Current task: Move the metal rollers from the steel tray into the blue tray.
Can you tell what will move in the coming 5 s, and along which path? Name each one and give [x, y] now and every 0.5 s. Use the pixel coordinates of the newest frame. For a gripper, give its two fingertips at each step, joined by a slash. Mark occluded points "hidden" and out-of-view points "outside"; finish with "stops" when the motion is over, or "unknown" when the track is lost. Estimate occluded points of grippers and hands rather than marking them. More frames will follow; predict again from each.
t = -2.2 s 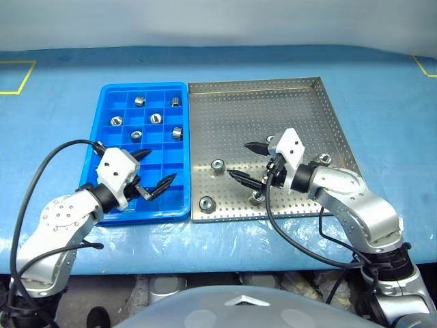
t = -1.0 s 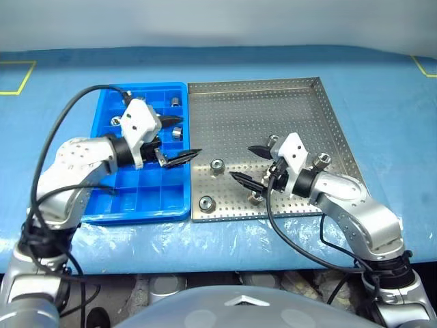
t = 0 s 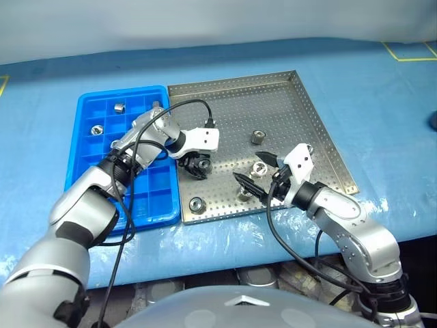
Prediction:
metal roller: [204, 165] [198, 137] [124, 134] hidden hidden hidden [103, 165] [97, 169] [95, 170] hidden hidden
metal roller: [244, 193] [243, 193] [255, 197] [258, 197] [257, 197] [255, 196] [252, 195] [247, 193] [227, 184] [181, 164] [135, 143]
metal roller: [197, 205] [196, 206] [207, 204] [210, 203] [209, 203] [206, 204] [203, 204] [199, 205] [200, 205] [205, 204] [211, 204]
metal roller: [257, 137] [256, 137] [273, 141] [278, 142] [275, 142] [271, 141] [268, 139] [261, 137] [262, 138] [271, 140] [280, 143]
metal roller: [306, 150] [304, 150] [320, 160] [325, 162] [323, 161] [320, 159] [316, 156] [308, 152] [309, 153] [318, 158] [327, 163]
left gripper: [207, 157]/[206, 178] [200, 130]/[204, 145] [119, 128]/[131, 131] [101, 138]/[118, 137] [131, 127]/[152, 139] [200, 117]/[217, 150] [242, 147]/[244, 180] [247, 169]/[244, 199] [228, 177]/[229, 192] [178, 159]/[187, 169] [128, 140]/[145, 146]
right gripper: [255, 153]/[233, 173] [243, 142]/[220, 163] [209, 137]/[190, 165] [203, 138]/[185, 166] [217, 139]/[198, 165] [249, 148]/[229, 171] [274, 160]/[252, 179] [287, 159]/[262, 177] [274, 156]/[251, 177] [234, 152]/[218, 180] [195, 148]/[186, 183]

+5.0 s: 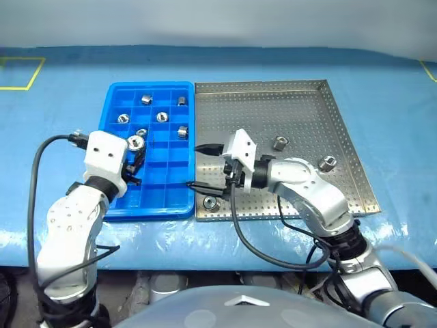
metal roller: hidden [120, 154] hidden hidden [98, 168] [91, 174] [90, 174] hidden hidden [126, 152] [123, 153]
metal roller: [135, 143] [131, 162] hidden hidden [120, 181] [113, 186] [112, 186] [128, 177] [140, 169] stops
metal roller: hidden hidden hidden hidden [262, 170] [254, 168] [241, 144] [174, 127] [126, 158] [117, 183] hidden
metal roller: [211, 204] [214, 204] [211, 203] [206, 204] [199, 205] [194, 205] [194, 205] [205, 204] [214, 204] stops
metal roller: [280, 143] [283, 144] hidden hidden [261, 138] [253, 136] [252, 136] [270, 140] [284, 145] [288, 146] [288, 146]
metal roller: [327, 163] [330, 165] [326, 163] [318, 158] [308, 152] [300, 148] [300, 148] [317, 158] [332, 166] stops
left gripper: [128, 140]/[145, 146] [122, 161]/[139, 165] [147, 134]/[174, 145] [202, 116]/[229, 137] [250, 132]/[265, 157] [258, 155]/[265, 177] [242, 136]/[246, 152] [168, 122]/[181, 130] [118, 154]/[136, 155] [102, 175]/[127, 173] [123, 155]/[157, 160]
right gripper: [195, 148]/[186, 183] [191, 159]/[182, 193] [213, 153]/[199, 184] [255, 155]/[234, 176] [287, 164]/[262, 179] [292, 166]/[266, 180] [273, 156]/[249, 173] [222, 151]/[207, 179] [185, 159]/[179, 194] [178, 164]/[174, 200] [210, 150]/[198, 179]

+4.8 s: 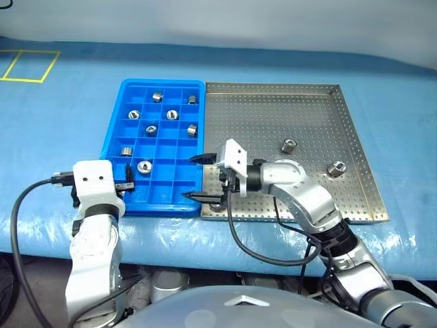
metal roller: [126, 152] [119, 155] [118, 156] [118, 156] [117, 156] [117, 156] [117, 156] [120, 155] [119, 155] [115, 157] [110, 161]
metal roller: [144, 167] [138, 170] [137, 171] [137, 171] [137, 172] [137, 172] [137, 172] [138, 170] [138, 170] [135, 172] [130, 175]
metal roller: hidden [109, 196] [108, 196] [108, 196] [108, 196] [108, 196] [108, 196] [110, 194] [110, 194] [106, 197] [101, 201]
metal roller: [217, 204] [213, 203] [213, 203] [212, 203] [209, 197] [198, 163] [187, 129] [159, 145] [157, 151] [157, 153] [152, 156]
metal roller: [288, 146] hidden hidden hidden [281, 143] hidden hidden [284, 145] [283, 144] [280, 143] [274, 140]
metal roller: [336, 169] [331, 165] [330, 164] [329, 164] [329, 164] [328, 164] [328, 163] [331, 166] [331, 166] [327, 164] [322, 160]
left gripper: [92, 166]/[128, 164] [169, 138]/[201, 154] [175, 156]/[202, 178] [182, 174]/[204, 202] [184, 184]/[204, 214] [164, 180]/[189, 205] [143, 176]/[174, 195] [141, 178]/[171, 198] [147, 173]/[178, 192] [152, 171]/[180, 191] [156, 169]/[182, 191]
right gripper: [188, 160]/[182, 195] [242, 135]/[223, 156] [229, 152]/[217, 178] [215, 170]/[212, 199] [206, 176]/[206, 206] [199, 149]/[195, 171] [192, 122]/[184, 137] [163, 138]/[157, 153] [163, 131]/[148, 152] [208, 113]/[183, 131] [285, 122]/[253, 126]

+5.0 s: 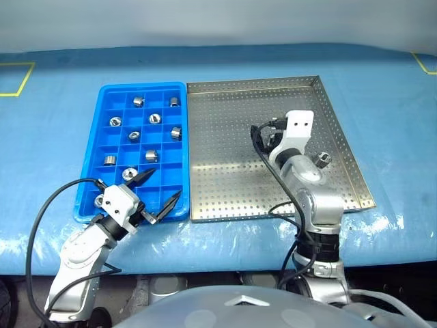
metal roller: [110, 161] [108, 162] [108, 162] [109, 161] [114, 158] [118, 155] [113, 159] [104, 163] stops
metal roller: [101, 201] [100, 202] [101, 202] [101, 201] hidden [108, 194] [104, 199] [96, 205] stops
metal roller: [274, 140] [273, 141] [277, 138] [230, 129] [183, 142] [179, 168] [175, 174] [171, 176] stops
metal roller: [322, 160] [320, 159] [320, 159] [321, 160] [326, 163] [330, 165] [324, 162] [318, 157] hidden hidden hidden
left gripper: [156, 169]/[182, 191] [160, 167]/[186, 189] [166, 167]/[191, 189] [156, 170]/[183, 190] [129, 177]/[161, 193] [133, 177]/[165, 194] [145, 169]/[174, 189] [155, 166]/[181, 187] stops
right gripper: [285, 122]/[253, 126] [290, 132]/[262, 134] [284, 134]/[270, 136] [235, 123]/[222, 132] [185, 135]/[175, 146] [191, 146]/[176, 160] [250, 117]/[219, 128] [328, 111]/[289, 105] [342, 140]/[302, 126] [328, 157]/[299, 143] [311, 151]/[294, 141]

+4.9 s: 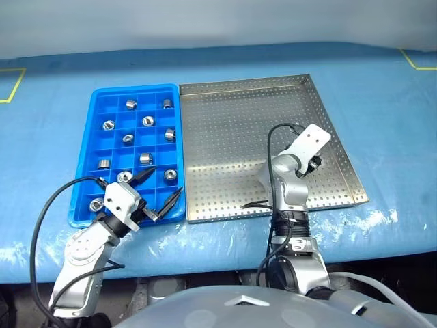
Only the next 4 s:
metal roller: [104, 164] [104, 164] [111, 160] [122, 153] [124, 152] [116, 156] [110, 159] hidden hidden
metal roller: [124, 178] [124, 178] [130, 175] [141, 169] [143, 167] hidden hidden [131, 174] [131, 174]
metal roller: [96, 205] [96, 205] hidden [112, 192] [114, 192] [107, 197] hidden hidden hidden
metal roller: [145, 159] [145, 159] [152, 156] [163, 152] [165, 151] [157, 153] [152, 156] stops
metal roller: hidden hidden [173, 108] [143, 181] [161, 196] hidden hidden [152, 203] [152, 203]
left gripper: [156, 167]/[183, 187] [154, 166]/[182, 184] [124, 180]/[156, 193] [119, 197]/[154, 208] [139, 187]/[172, 200] [163, 160]/[194, 182] [168, 147]/[197, 171] [142, 147]/[174, 164] [127, 146]/[160, 160]
right gripper: [318, 154]/[300, 143] [283, 136]/[268, 130] [182, 106]/[167, 116] [148, 174]/[141, 191] [165, 167]/[156, 193] [196, 144]/[179, 169] [231, 136]/[209, 156] [243, 142]/[221, 162] [244, 146]/[223, 167]

